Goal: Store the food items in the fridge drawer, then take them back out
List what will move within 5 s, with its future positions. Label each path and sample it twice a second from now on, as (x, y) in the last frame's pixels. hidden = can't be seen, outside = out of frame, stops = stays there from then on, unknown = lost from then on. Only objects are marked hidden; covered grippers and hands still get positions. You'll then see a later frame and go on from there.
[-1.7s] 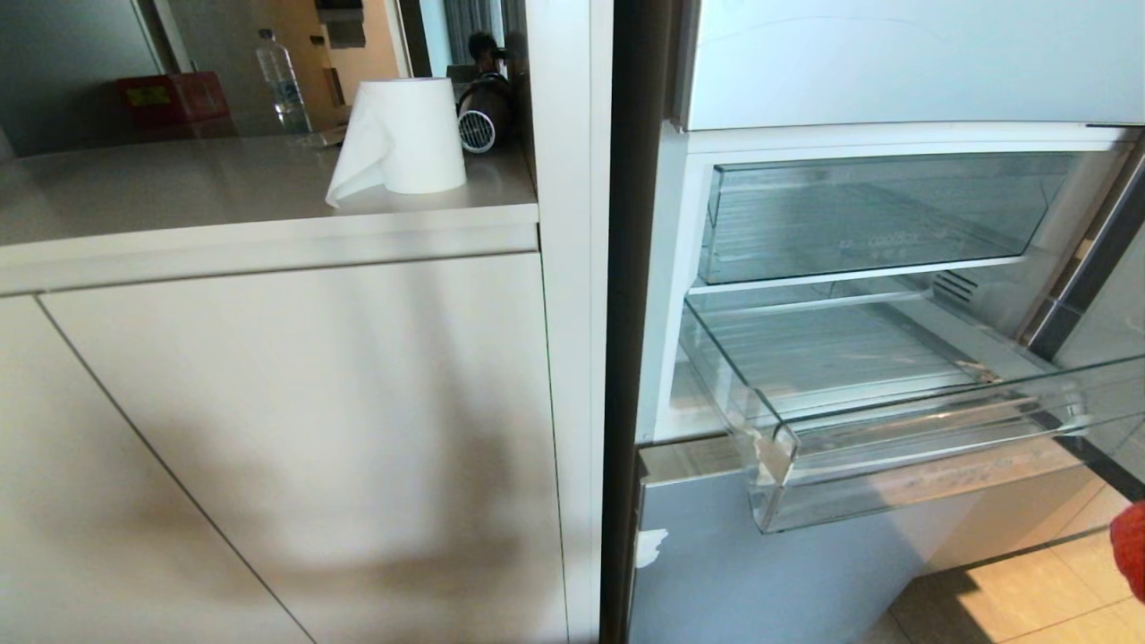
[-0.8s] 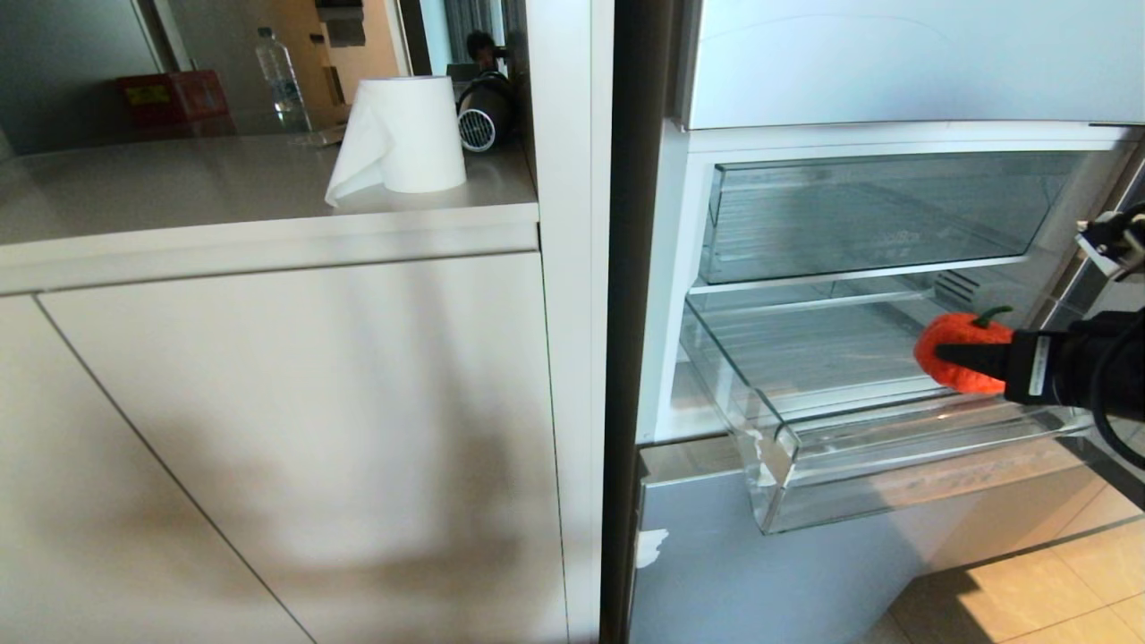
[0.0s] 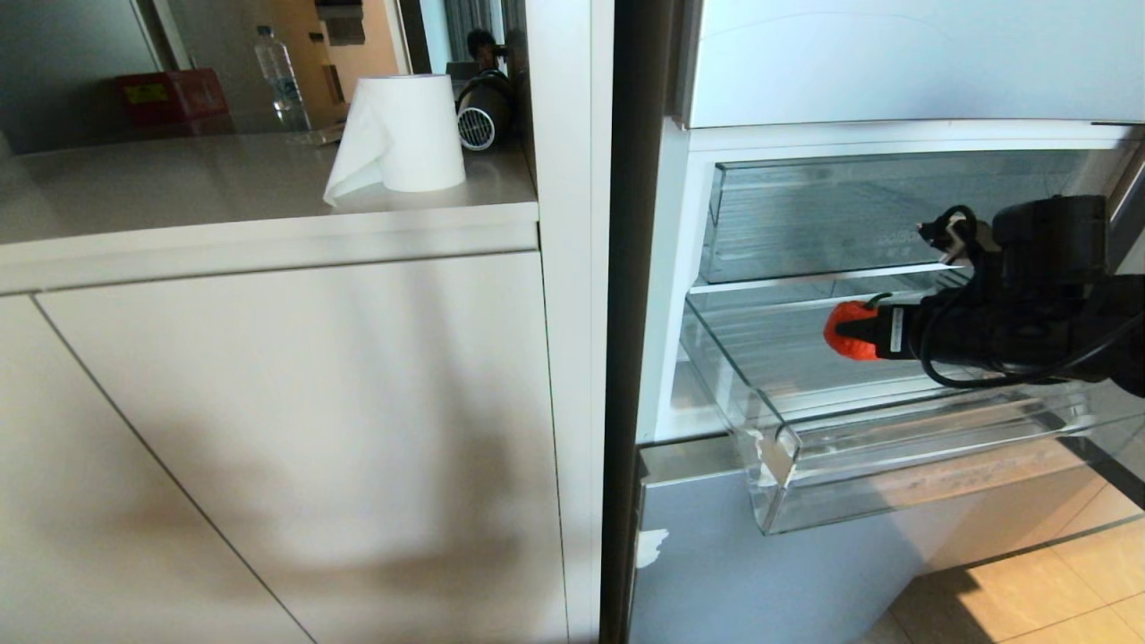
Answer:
small orange pumpkin: (861, 331) (834, 343) (819, 360) (816, 367) (814, 367) (814, 367) (814, 367) (814, 367) (814, 367) (809, 366) (742, 358)
clear plastic fridge drawer: (904, 388) (904, 388) (904, 388) (904, 388) (904, 388) (904, 388) (904, 388) (904, 388) (904, 388) (899, 387) (816, 378)
robot's right gripper: (879, 325) (844, 336) (828, 347) (834, 338) (908, 310) outside outside outside outside stops

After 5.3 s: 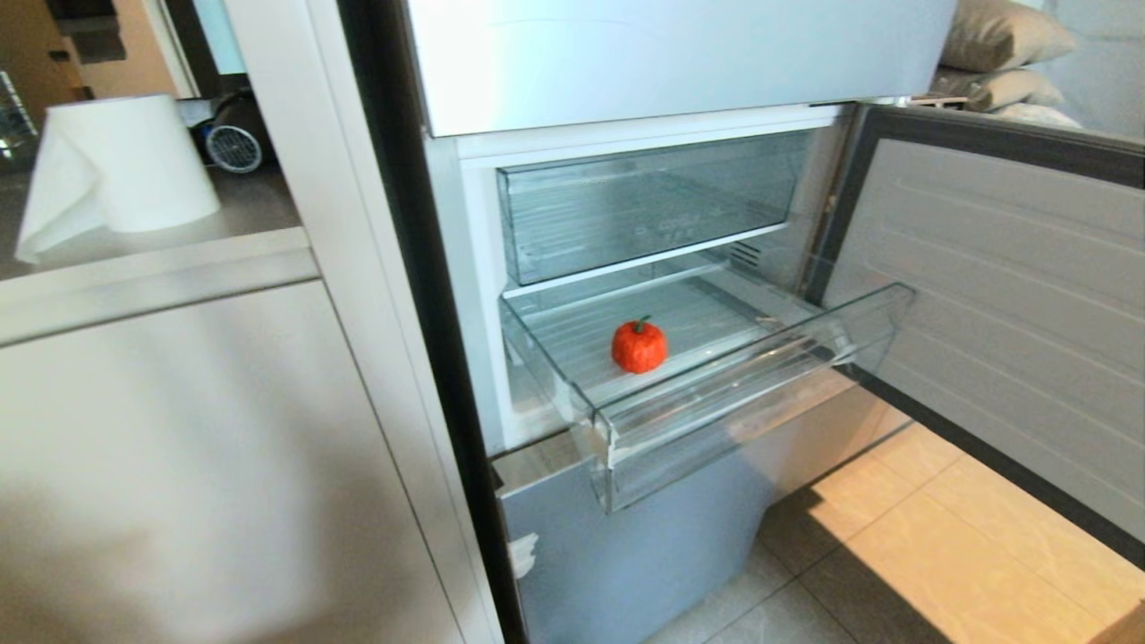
small orange pumpkin: (639, 347) (506, 354) (451, 361) stops
clear plastic fridge drawer: (689, 365) (540, 368) (480, 374) stops

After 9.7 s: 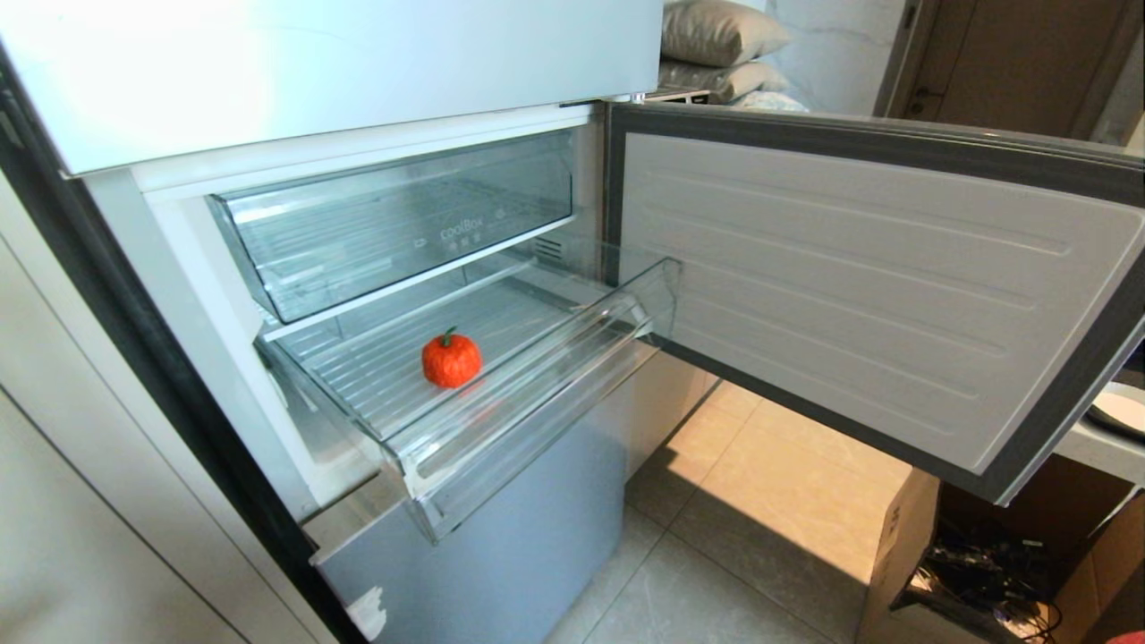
small orange pumpkin: (451, 361) (478, 356) (570, 350) (716, 354) (768, 359) (774, 360) stops
red apple: hidden hidden hidden hidden hidden hidden (1100, 390) (976, 302) (911, 300) (882, 314) (861, 333)
clear plastic fridge drawer: (480, 374) (509, 370) (610, 366) (783, 373) (848, 379) (856, 380) stops
robot's right gripper: outside outside outside outside outside outside outside (988, 299) (924, 296) (891, 316) (879, 320)

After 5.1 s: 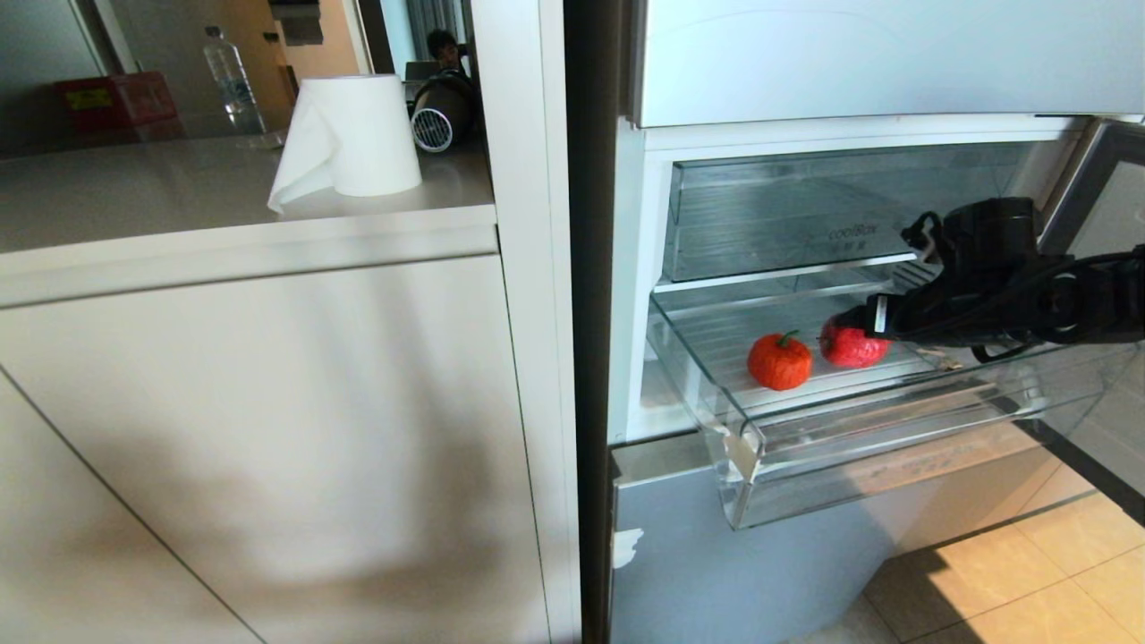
small orange pumpkin: (778, 361) (778, 361) (778, 361) (778, 361) (778, 361) (761, 348) (727, 316) (717, 308) (716, 306) (709, 297) (709, 297)
red apple: (855, 338) (854, 337) (853, 336) (853, 336) (853, 336) (836, 326) (803, 303) (794, 297) (793, 296) stops
clear plastic fridge drawer: (861, 381) (861, 381) (861, 381) (861, 381) (861, 381) (840, 365) (815, 338) (808, 331) (806, 327) stops
robot's right gripper: (880, 319) (923, 286) (1052, 329) (1136, 513) (1063, 507) (927, 395) (840, 338) (837, 344) (818, 322) (820, 336) (965, 414)

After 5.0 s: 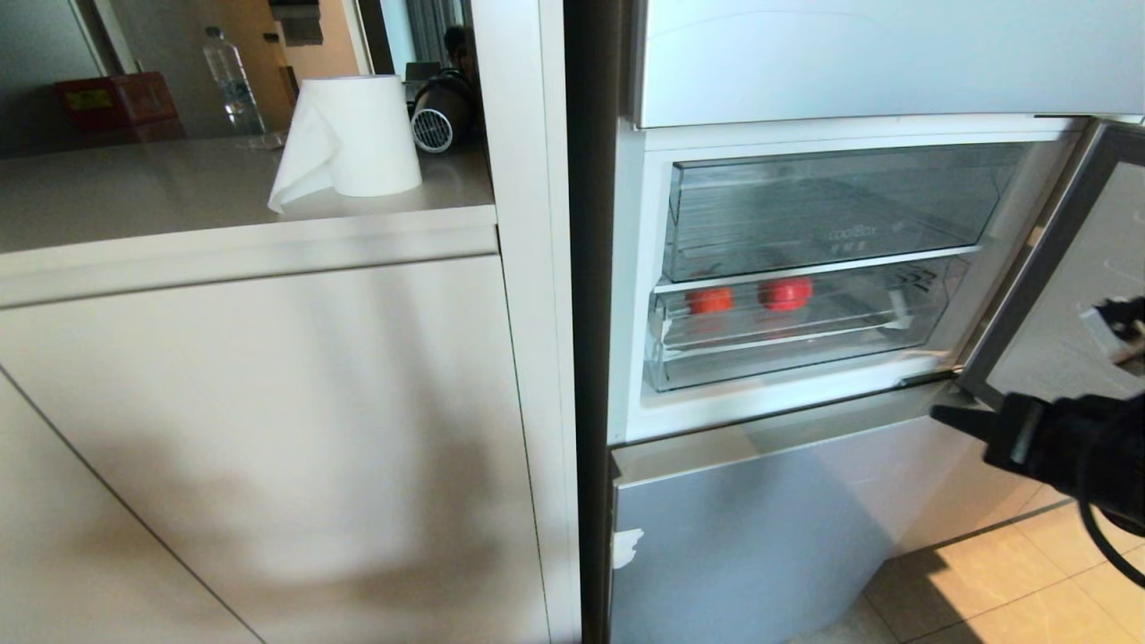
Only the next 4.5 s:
small orange pumpkin: (709, 297) (709, 297) (709, 297) (709, 297) (579, 294) (436, 307) (417, 311) stops
red apple: (785, 290) (785, 290) (785, 290) (785, 290) (648, 280) (507, 284) (488, 288) stops
clear plastic fridge drawer: (801, 320) (801, 320) (801, 320) (801, 320) (645, 314) (485, 321) (465, 326) stops
robot's right gripper: (965, 414) outside outside stops

